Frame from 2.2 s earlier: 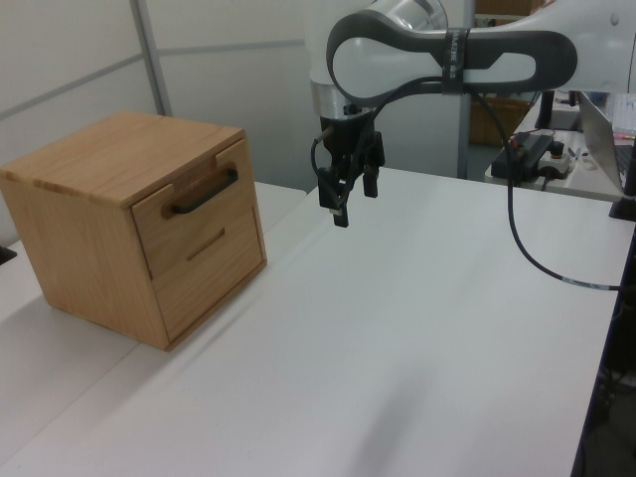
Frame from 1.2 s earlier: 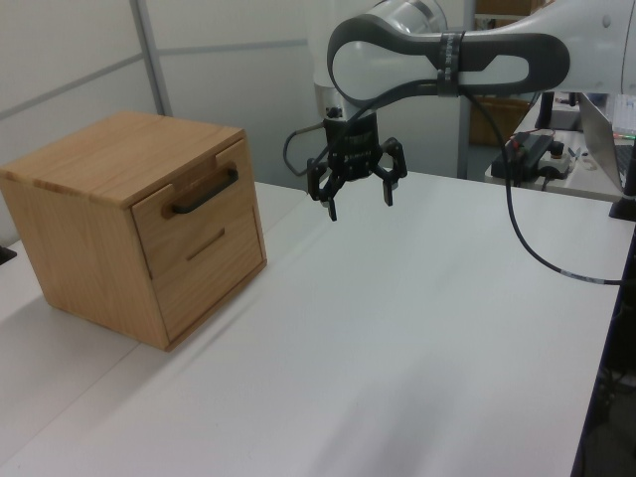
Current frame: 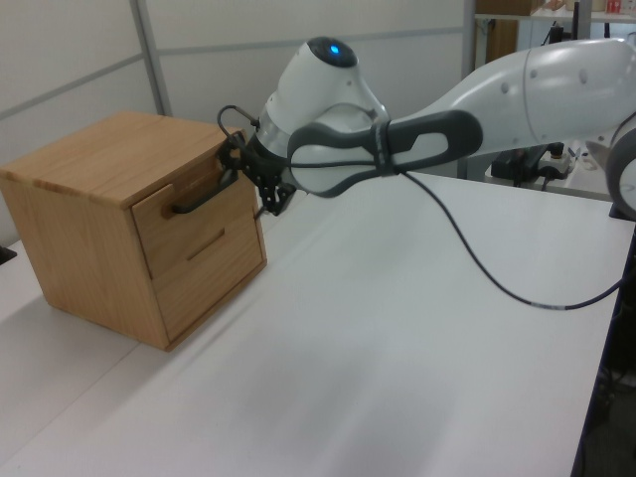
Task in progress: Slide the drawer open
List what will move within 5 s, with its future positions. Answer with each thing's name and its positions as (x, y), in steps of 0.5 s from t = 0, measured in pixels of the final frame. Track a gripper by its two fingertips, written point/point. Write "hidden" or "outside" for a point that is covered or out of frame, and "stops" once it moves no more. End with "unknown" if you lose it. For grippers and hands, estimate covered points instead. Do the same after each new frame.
wooden drawer with black handle: (153, 197) (153, 197) (153, 197) (153, 197) (157, 198) (169, 201) (182, 205) (194, 208) (210, 212) (231, 218) (244, 222)
gripper: (259, 216)/(225, 182) (228, 211)/(202, 171) (221, 213)/(203, 181) (212, 199)/(207, 190) (214, 199)/(209, 191) (231, 203)/(225, 196) (250, 205)/(244, 198) (260, 214)/(254, 207) (283, 219)/(276, 214) (312, 223)/(304, 218) (338, 219)/(330, 216)

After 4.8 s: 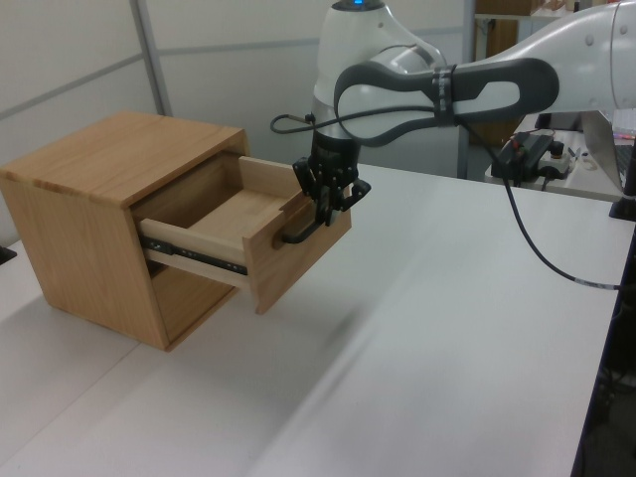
gripper: (328, 223)/(320, 219) (346, 208)/(337, 205) (362, 210)/(336, 204) (384, 204)/(333, 213) (391, 206)/(357, 229) (391, 203)/(362, 229) (375, 200)/(347, 226) (371, 200)/(343, 226) (370, 200)/(342, 226) (368, 198)/(340, 224) (366, 193)/(338, 218)

